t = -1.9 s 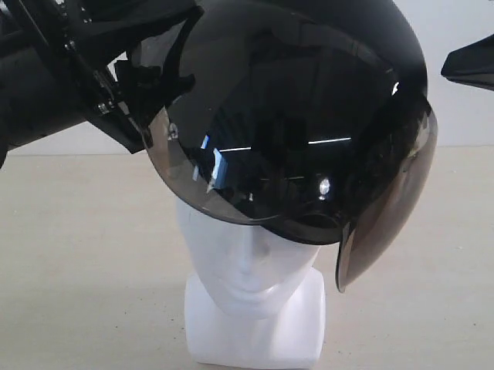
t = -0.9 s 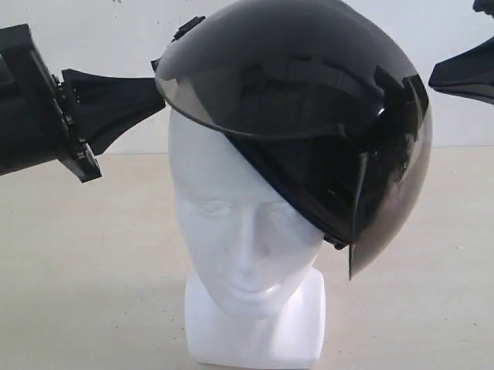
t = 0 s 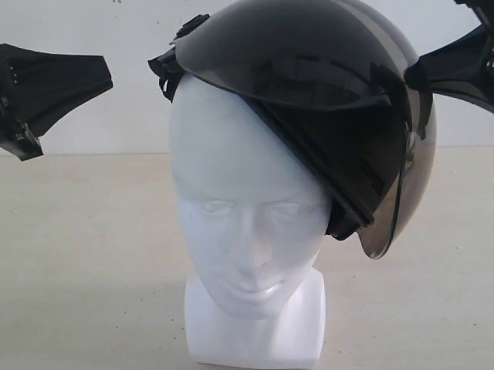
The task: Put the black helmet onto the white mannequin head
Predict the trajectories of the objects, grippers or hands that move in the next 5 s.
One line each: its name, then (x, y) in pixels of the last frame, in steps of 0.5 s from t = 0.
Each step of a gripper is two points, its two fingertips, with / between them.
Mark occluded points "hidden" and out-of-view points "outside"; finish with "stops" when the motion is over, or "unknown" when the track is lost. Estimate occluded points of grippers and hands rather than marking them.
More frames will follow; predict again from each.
black helmet with tinted visor: (307, 109) (307, 109) (307, 109) (307, 109) (307, 109) (307, 109) (307, 109) (301, 105) (285, 97) stops
robot's left gripper: (55, 60)/(55, 57) (38, 13)/(37, 10) outside outside outside outside outside outside outside outside outside
robot's right gripper: (413, 78)/(413, 78) (426, 59)/(426, 59) (449, 55)/(449, 55) outside outside (416, 200)/(416, 200) (362, 207)/(362, 207) (346, 183)/(346, 183) (356, 154)/(356, 154) (362, 143)/(362, 143) (372, 118)/(372, 118)

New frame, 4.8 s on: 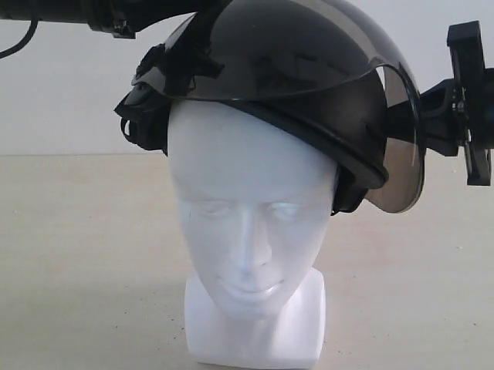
robot's left gripper: outside (123, 13)/(123, 11) (117, 29)/(117, 27) (120, 52)/(121, 50) (118, 73)/(119, 71) (119, 93)/(119, 91) (102, 125)/(102, 124) (90, 132)/(90, 131) (67, 155)/(67, 153) (19, 32)/(20, 29) outside
robot's right gripper: (369, 128)/(369, 128) (374, 106)/(374, 106) (390, 123)/(390, 123) (393, 84)/(393, 84) (373, 57)/(373, 57) (371, 34)/(371, 34) (370, 36)/(370, 37) (370, 36)/(370, 37) (369, 38)/(369, 38) (369, 37)/(369, 38) (370, 57)/(370, 57)

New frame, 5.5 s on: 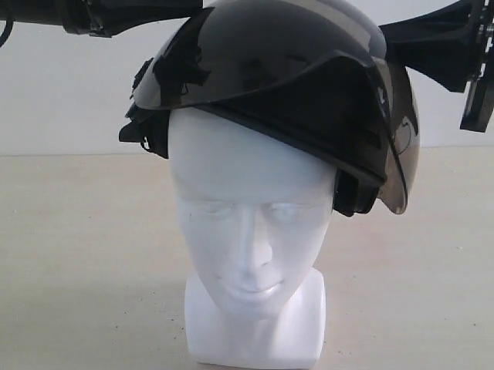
black helmet with tinted visor: (279, 96) (275, 108) (270, 120) (266, 129) (267, 129) (267, 129) (267, 129) (267, 129) (267, 127) (269, 113) (271, 100)
robot's left gripper: outside (115, 21)/(115, 19) (111, 32)/(112, 30) (110, 31)/(111, 28) (110, 31)/(111, 28) (110, 31)/(110, 28) (110, 31)/(110, 28) (110, 31)/(110, 28) (108, 30)/(109, 28) (105, 38)/(106, 36) (96, 59)/(96, 57)
robot's right gripper: (371, 48)/(371, 48) (326, 33)/(326, 33) (314, 42)/(314, 42) (314, 33)/(314, 34) outside (435, 163)/(435, 164) (363, 225)/(363, 225) (331, 235)/(331, 235) (331, 232)/(331, 232) (347, 212)/(347, 212) (354, 186)/(354, 186)

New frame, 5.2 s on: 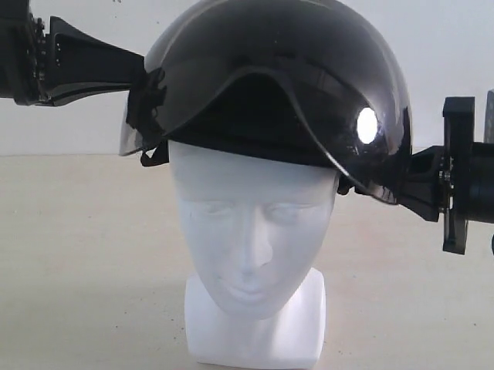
black helmet with tinted visor: (272, 94) (270, 84) (259, 88) (259, 88) (259, 88) (257, 94) (255, 102) (253, 109) (248, 123) (246, 140) (248, 152)
robot's left gripper: (96, 62)/(96, 60) (93, 64)/(94, 62) (79, 65)/(79, 63) (41, 56)/(42, 54) outside (111, 5)/(111, 3) (112, 28)/(112, 26) (107, 41)/(108, 38) (102, 52)/(102, 50) stops
robot's right gripper: (356, 181)/(356, 181) (358, 183)/(358, 184) (355, 206)/(355, 206) (384, 223)/(384, 223) (445, 39)/(445, 39) (325, 6)/(325, 6) (282, 13)/(282, 14) (276, 27)/(276, 27) (249, 48)/(249, 48) (246, 93)/(246, 93) (252, 170)/(252, 171)

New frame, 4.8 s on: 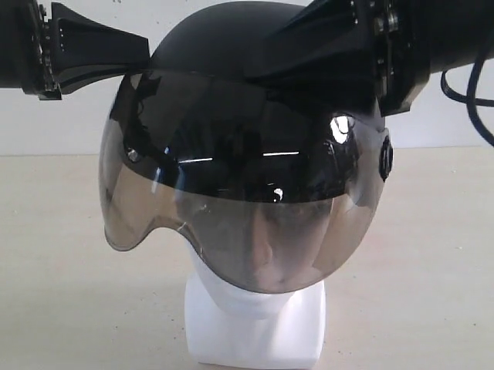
black helmet with tinted visor: (245, 150) (253, 154) (255, 154) (255, 154) (255, 154) (263, 153) (262, 153) (255, 153) stops
robot's left gripper: (101, 52)/(102, 49) (103, 53)/(104, 51) (104, 55)/(104, 53) (104, 56)/(104, 53) (104, 56)/(104, 54) (106, 91)/(106, 89) (96, 92)/(97, 90) (75, 78)/(75, 76) (69, 84)/(69, 82) (36, 62)/(36, 60) outside
robot's right gripper: (247, 103)/(247, 103) (257, 212)/(257, 212) (279, 113)/(279, 113) (404, 165)/(404, 165) (403, 159)/(403, 160) (393, 125)/(394, 125) (382, 102)/(382, 102) (378, 110)/(378, 110) (384, 104)/(384, 104) (437, 80)/(438, 80) outside

